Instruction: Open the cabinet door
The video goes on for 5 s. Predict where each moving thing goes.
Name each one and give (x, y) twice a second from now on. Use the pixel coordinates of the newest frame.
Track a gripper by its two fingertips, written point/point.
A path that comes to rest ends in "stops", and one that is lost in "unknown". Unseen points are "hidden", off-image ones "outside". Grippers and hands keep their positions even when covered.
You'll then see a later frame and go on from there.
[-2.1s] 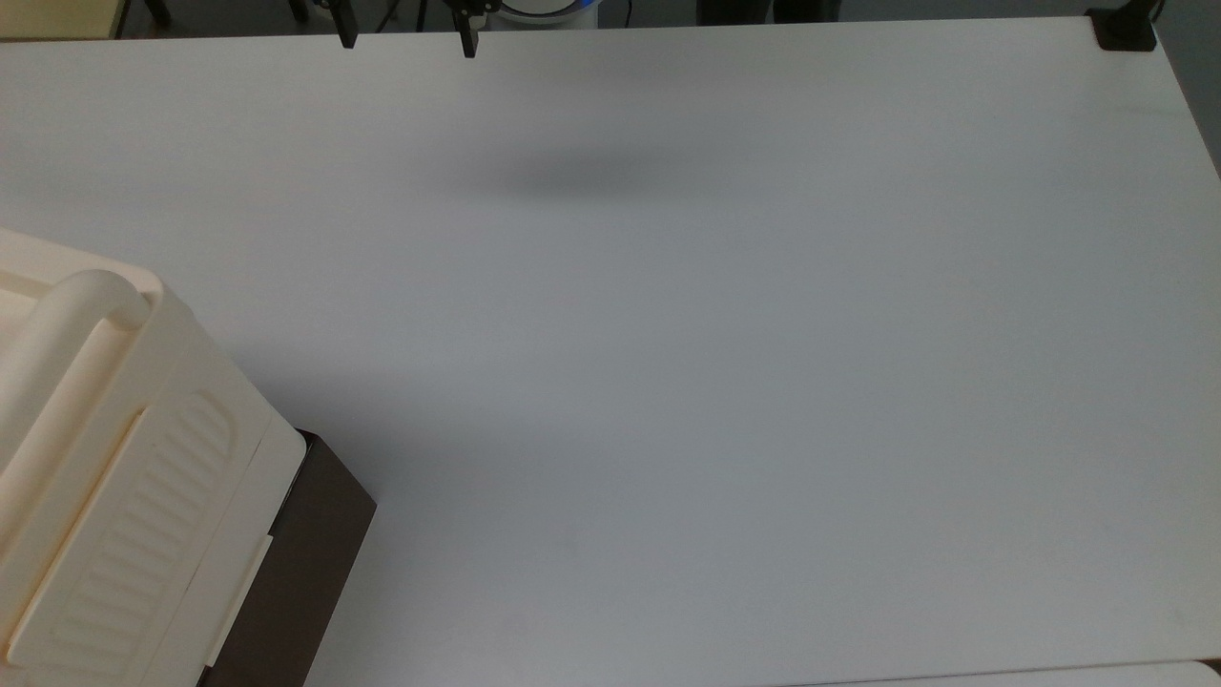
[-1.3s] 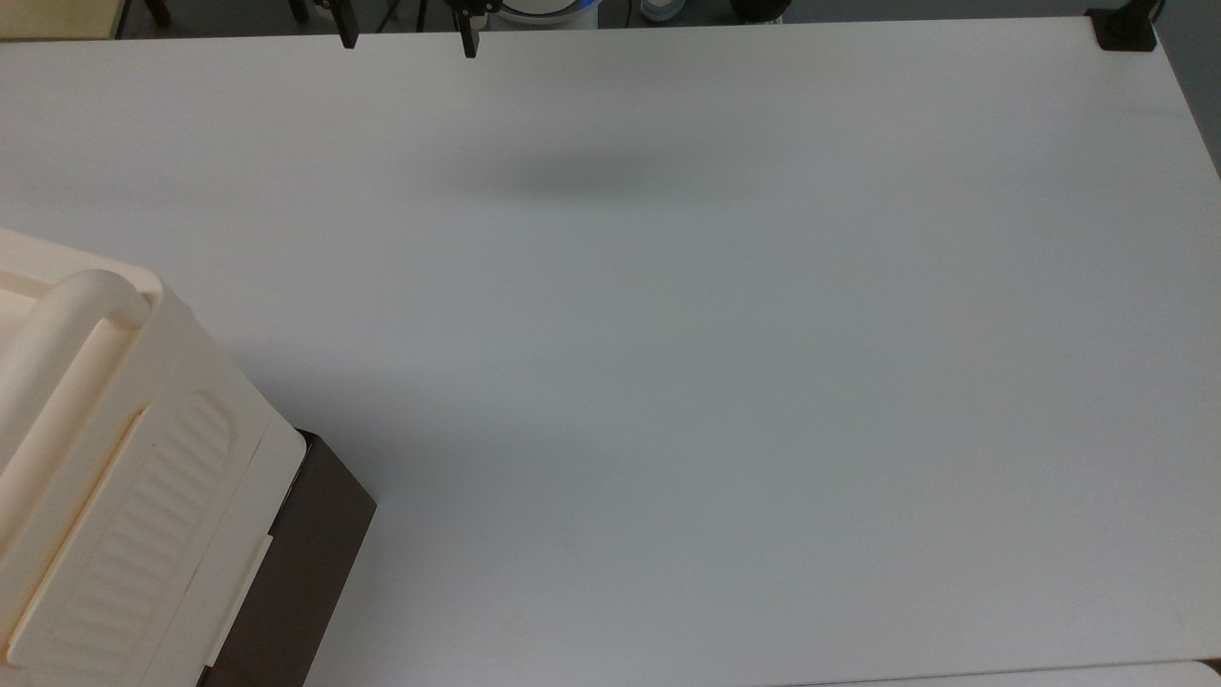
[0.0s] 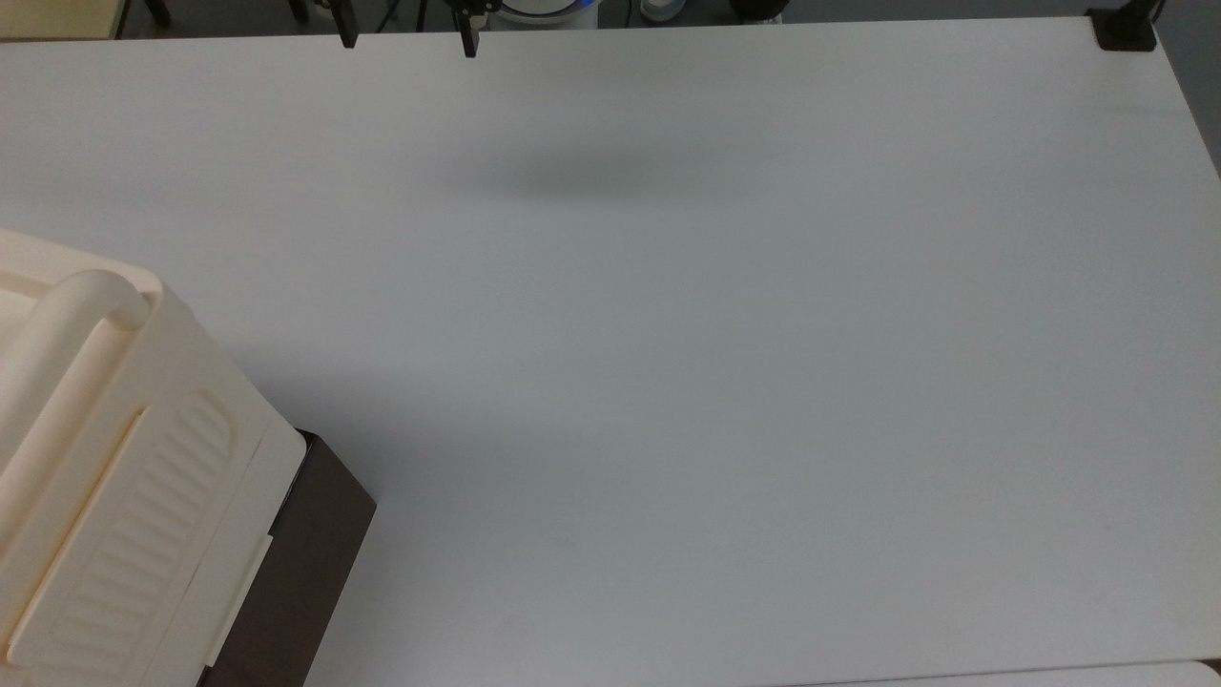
gripper: (362, 42)/(473, 52) (363, 43)/(475, 48) (314, 15)/(420, 22) (264, 67)/(332, 73) (213, 171)/(286, 182) (176, 262)/(249, 276) (167, 285)/(239, 300) (137, 287)/(207, 303) (125, 308)/(194, 326) (153, 326)/(173, 331) (153, 326)/(173, 331)

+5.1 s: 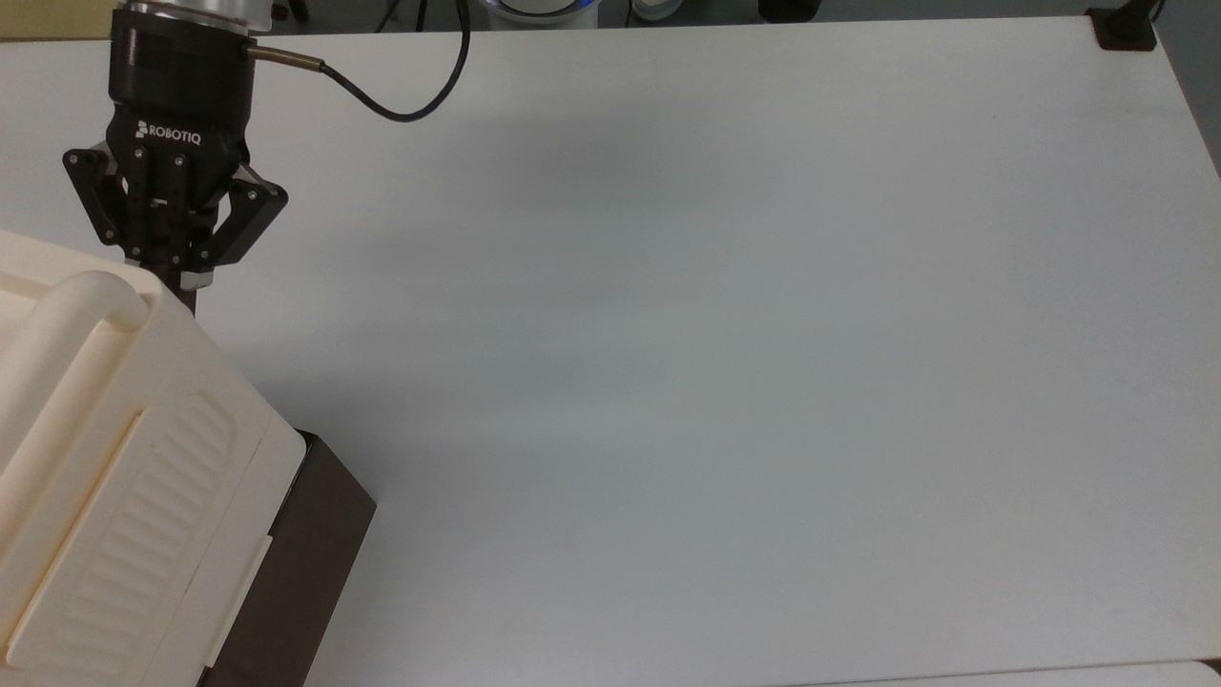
cream plastic cabinet door: hidden hidden (54, 305) (62, 288) (70, 250) (67, 195) (50, 146) (30, 115) (22, 105) stops
gripper: (153, 326)/(173, 331) (156, 320)/(175, 325) (173, 292)/(192, 297) (180, 274)/(199, 279) (181, 213)/(221, 222) (119, 124)/(226, 144) (70, 56)/(187, 65) (14, 6)/(132, 15) outside outside outside

